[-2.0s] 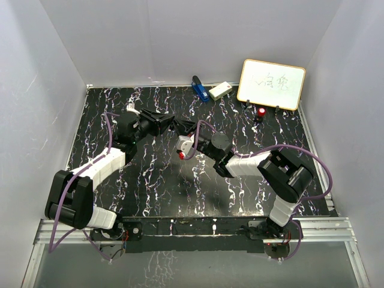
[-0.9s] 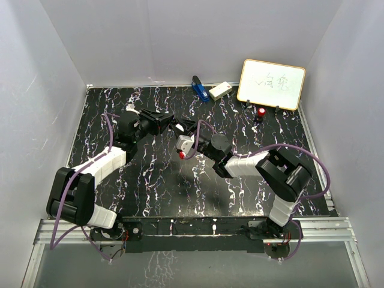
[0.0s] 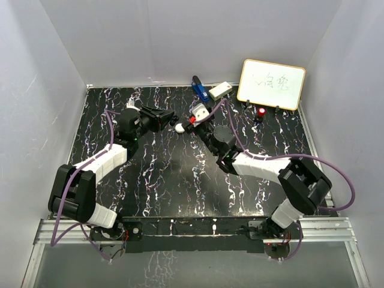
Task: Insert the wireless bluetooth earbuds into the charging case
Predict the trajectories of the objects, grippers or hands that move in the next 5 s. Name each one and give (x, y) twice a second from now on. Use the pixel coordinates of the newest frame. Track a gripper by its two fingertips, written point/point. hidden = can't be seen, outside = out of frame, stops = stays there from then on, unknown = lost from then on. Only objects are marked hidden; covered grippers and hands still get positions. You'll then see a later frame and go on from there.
black charging case: (174, 119) (175, 119) (175, 119) (175, 120) (166, 120) (132, 117) (129, 121) (128, 124) (128, 125) stops
robot's left gripper: (173, 115)/(173, 111) (174, 114)/(174, 111) (174, 115)/(175, 111) (174, 115)/(175, 112) (171, 114)/(171, 111) (127, 112)/(126, 108) (124, 116)/(123, 113) (124, 119)/(123, 116) stops
robot's right gripper: (182, 114)/(195, 105) (183, 117)/(196, 110) (179, 115)/(192, 107) (176, 117)/(189, 109) (182, 114)/(198, 106) (156, 115)/(169, 104) (146, 132)/(157, 124) (139, 131)/(148, 123) (136, 126)/(144, 122) stops

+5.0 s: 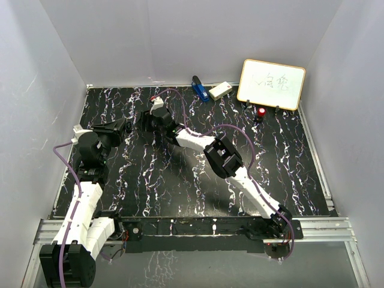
black charging case: (128, 127) (128, 128) (128, 129) (128, 129) (128, 129) (129, 130) (129, 130) (129, 130) (129, 130) (130, 130) (137, 126)
robot's left gripper: (124, 122)/(123, 119) (124, 123)/(124, 120) (125, 124)/(124, 120) (125, 124)/(124, 120) (125, 124)/(124, 121) (125, 125)/(124, 122) (125, 125)/(124, 122) (125, 125)/(124, 122) (125, 125)/(124, 122) (125, 125)/(125, 121) (135, 121)/(135, 118)
robot's right gripper: (137, 124)/(145, 122) (137, 125)/(145, 124) (136, 126)/(143, 124) (135, 128)/(142, 126) (135, 128)/(141, 126) (136, 128)/(141, 126) (137, 128)/(142, 126) (139, 128)/(142, 127) (140, 128)/(143, 127) (149, 129)/(151, 128) (173, 109)/(176, 108)

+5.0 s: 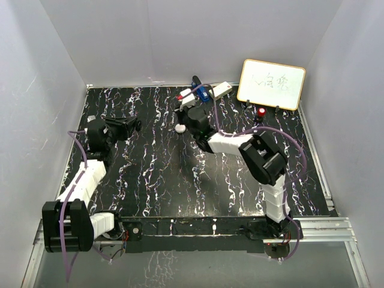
black charging case: (138, 125) (155, 123) (167, 120) (168, 119) (170, 119) (170, 121) (168, 119) (168, 123) (166, 123) (163, 122) (160, 123)
robot's left gripper: (136, 121)/(135, 117) (156, 116)/(157, 113) (165, 114)/(166, 110) (169, 114)/(169, 111) (170, 114)/(171, 111) (171, 116)/(172, 112) (168, 114)/(169, 111) (167, 120)/(168, 117) (165, 115)/(166, 112) (162, 117)/(163, 114) (158, 118)/(159, 115)
robot's right gripper: (175, 108)/(178, 107) (185, 112)/(188, 110) (179, 108)/(181, 106) (177, 108)/(178, 105) (176, 108)/(177, 106) (174, 111)/(175, 108) (174, 113)/(175, 110) (176, 114)/(177, 111) (175, 119)/(176, 116) (178, 120)/(179, 117) (183, 144)/(184, 140)

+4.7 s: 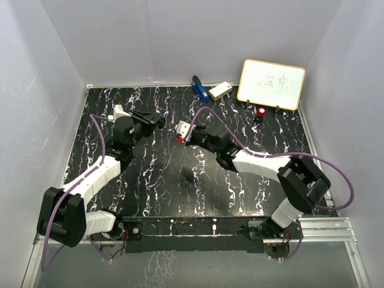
black charging case: (161, 122) (160, 123) (158, 124) (157, 125) stops
robot's left gripper: (159, 117)/(160, 114) (158, 118)/(159, 115) (156, 118)/(157, 115) (155, 119)/(156, 116) (155, 118)/(156, 115) (154, 118)/(155, 115) stops
robot's right gripper: (180, 128)/(181, 125) (185, 148)/(186, 145) (188, 155)/(189, 152) (188, 159)/(189, 156) (188, 160)/(188, 156) (186, 158)/(187, 148) (178, 119)/(182, 116) (180, 144)/(200, 140) (182, 151)/(200, 149) (187, 158)/(199, 156) (186, 158)/(197, 157)

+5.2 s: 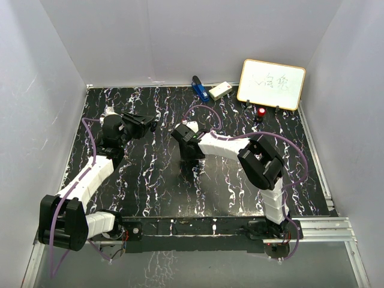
black charging case: (154, 126) (153, 127) (153, 127) (153, 127) (160, 128) (168, 128) (171, 128) (173, 127) stops
black earbud: hidden hidden hidden hidden hidden hidden (184, 113) (181, 113) (178, 115) (177, 117) (177, 119)
robot's left gripper: (152, 120)/(152, 117) (151, 121)/(152, 118) (151, 121)/(152, 118) (151, 121)/(152, 118) (158, 124)/(159, 121) (167, 123)/(167, 120) (171, 122)/(172, 119) (174, 122)/(174, 119) (174, 121)/(174, 117) stops
robot's right gripper: (187, 159)/(197, 158) (189, 159)/(195, 158) (190, 159)/(194, 158) (191, 158)/(193, 157) (195, 128)/(198, 128) (195, 111)/(198, 110) (187, 113)/(189, 111) (181, 110)/(183, 107) (179, 113)/(181, 111) (178, 115)/(180, 113) (178, 117)/(180, 114)

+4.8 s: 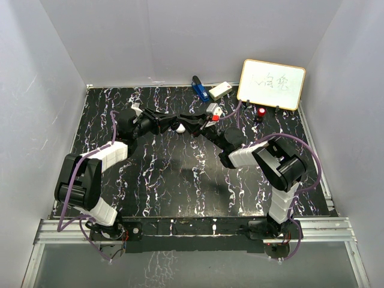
robot's right gripper: (178, 117)/(180, 114) (177, 117)/(179, 115) (177, 118)/(179, 116) (177, 119)/(179, 116) (177, 119)/(179, 116) (177, 120)/(179, 118) (177, 122)/(182, 116) (183, 113)/(190, 105) (181, 119)/(188, 112) stops

